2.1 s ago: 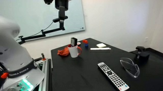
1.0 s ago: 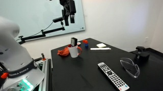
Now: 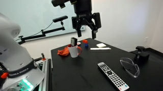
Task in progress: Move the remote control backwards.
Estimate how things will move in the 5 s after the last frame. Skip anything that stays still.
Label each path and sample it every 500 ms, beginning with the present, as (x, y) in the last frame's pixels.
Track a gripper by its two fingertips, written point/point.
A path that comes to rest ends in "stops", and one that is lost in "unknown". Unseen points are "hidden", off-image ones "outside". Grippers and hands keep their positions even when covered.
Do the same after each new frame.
silver and black remote control: (113, 76) (113, 76) (113, 76) (113, 76) (113, 76) (113, 76) (113, 76) (113, 76) (113, 76) (113, 76) (114, 73)
gripper: (94, 39)/(80, 37) (91, 41)/(78, 40) (95, 42)/(79, 43) (106, 58)/(87, 62) (108, 59)/(90, 61) (110, 58)/(95, 64) (110, 62)/(97, 69) (114, 70)/(101, 77) (118, 76)/(105, 83) (118, 77)/(110, 82) (117, 74)/(111, 80)

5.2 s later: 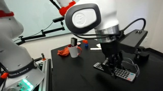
silver and black remote control: (114, 72) (130, 62) (146, 53) (155, 47) (155, 42) (156, 39) (156, 46) (155, 48) (152, 44) (148, 37) (147, 30)
gripper: (119, 71)/(114, 78) (160, 64)/(157, 76) outside outside outside outside outside (162, 42)/outside (156, 35)/(156, 40) (155, 29)/(155, 33) (152, 21)/(151, 25)

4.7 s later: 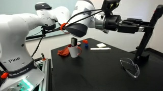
silver and black remote control: (148, 33) (146, 28) (144, 31) (141, 28) (139, 26) (136, 26) (134, 26) (132, 24) (130, 23) (130, 25) (129, 27)
gripper: (154, 25)/(153, 29) (151, 20)/(150, 24) (148, 24)/(148, 28) (133, 10)/(133, 10) (139, 18)/(140, 19) (140, 22)/(140, 23) (133, 21)/(134, 22) (128, 18)/(128, 17) (125, 15)/(126, 15) (126, 19)/(128, 20) (125, 22)/(127, 22)

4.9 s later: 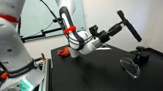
silver and black remote control: (129, 26) (127, 32) (127, 38) (126, 39) (126, 40) (129, 40) (132, 39) (134, 42) (135, 43) (138, 53) (141, 60)
clear safety glasses: (130, 67) (130, 67) (130, 67) (130, 67) (130, 67) (130, 67) (130, 67) (130, 67) (130, 67) (128, 68) (127, 69)
gripper: (126, 20)/(128, 21) (124, 26)/(126, 27) (125, 33)/(128, 35) (125, 34)/(128, 36) (124, 35)/(127, 37) (125, 33)/(128, 34) (130, 33)/(132, 34) (132, 36)/(133, 38) (132, 36)/(133, 38) (132, 36)/(133, 38) (129, 39)/(131, 42)

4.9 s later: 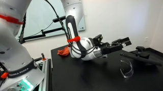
silver and black remote control: (141, 60) (142, 60) (144, 61) stops
gripper: (129, 39)/(131, 42) (129, 39)/(130, 42) (129, 39)/(130, 42) (129, 39)/(130, 42) (131, 44)/(133, 49) (140, 43)/(143, 52) (134, 45)/(134, 55) (134, 46)/(131, 56) (124, 51)/(122, 60) (116, 48)/(117, 57) (115, 51)/(114, 60)

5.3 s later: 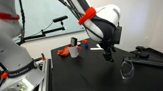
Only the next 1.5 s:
gripper: (115, 52)/(113, 61) (114, 61)/(107, 69) (116, 58)/(105, 65) (121, 54)/(109, 61)

